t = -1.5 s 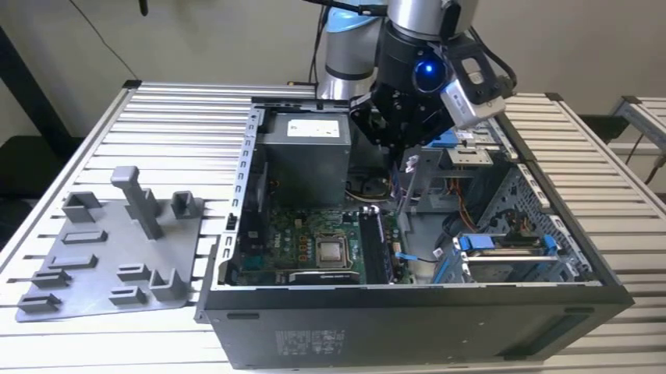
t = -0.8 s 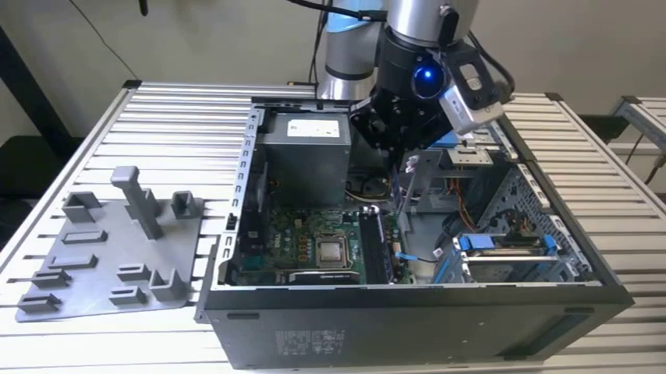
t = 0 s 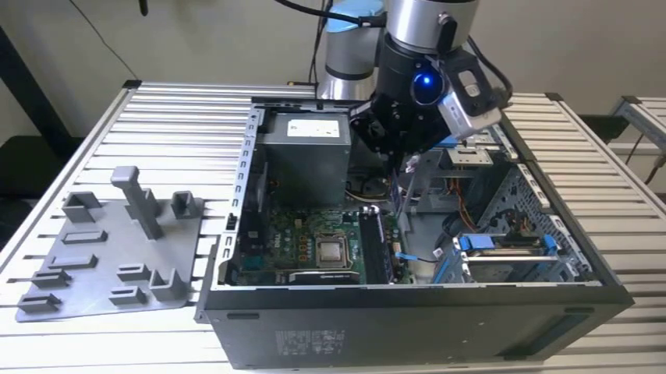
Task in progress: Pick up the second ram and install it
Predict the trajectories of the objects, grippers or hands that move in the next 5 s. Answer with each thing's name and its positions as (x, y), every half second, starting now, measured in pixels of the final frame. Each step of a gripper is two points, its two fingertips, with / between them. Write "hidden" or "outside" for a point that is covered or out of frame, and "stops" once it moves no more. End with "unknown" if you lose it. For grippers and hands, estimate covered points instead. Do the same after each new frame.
RAM stick: (395, 190) (395, 192) (395, 195) (395, 197) (395, 199) (395, 201) (395, 202) (394, 204) (393, 207) (392, 210) (390, 213)
gripper: (393, 170)/(390, 170) (393, 172)/(389, 172) (392, 174)/(389, 174) (392, 176)/(389, 176) (392, 178)/(389, 178) (391, 180)/(388, 179) (391, 181)/(388, 181) (390, 182)/(387, 182) (390, 184)/(387, 184) (389, 187)/(386, 187) (388, 192)/(385, 192)

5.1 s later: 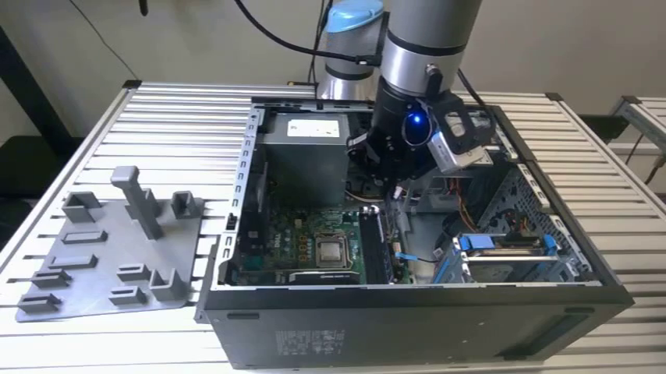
RAM stick: (390, 214) (389, 217) (387, 221) (386, 223) (385, 225) (384, 227) (382, 230) (380, 233) (378, 237) stops
gripper: (388, 193)/(385, 193) (388, 196)/(385, 196) (386, 201)/(383, 201) (384, 204)/(381, 204) (382, 208)/(379, 208) (381, 212)/(379, 212) (381, 216)/(378, 216) (379, 220)/(376, 220) (375, 224)/(373, 224) (373, 228)/(370, 228) (372, 231)/(369, 231)

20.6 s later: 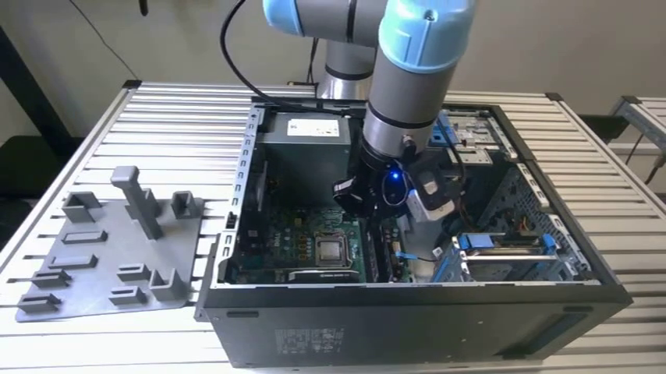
gripper: (375, 228)/(367, 228) (374, 228)/(367, 228) (374, 228)/(367, 228) (374, 227)/(367, 228) (374, 223)/(366, 223) (374, 218)/(366, 218) (374, 214)/(366, 214) stops

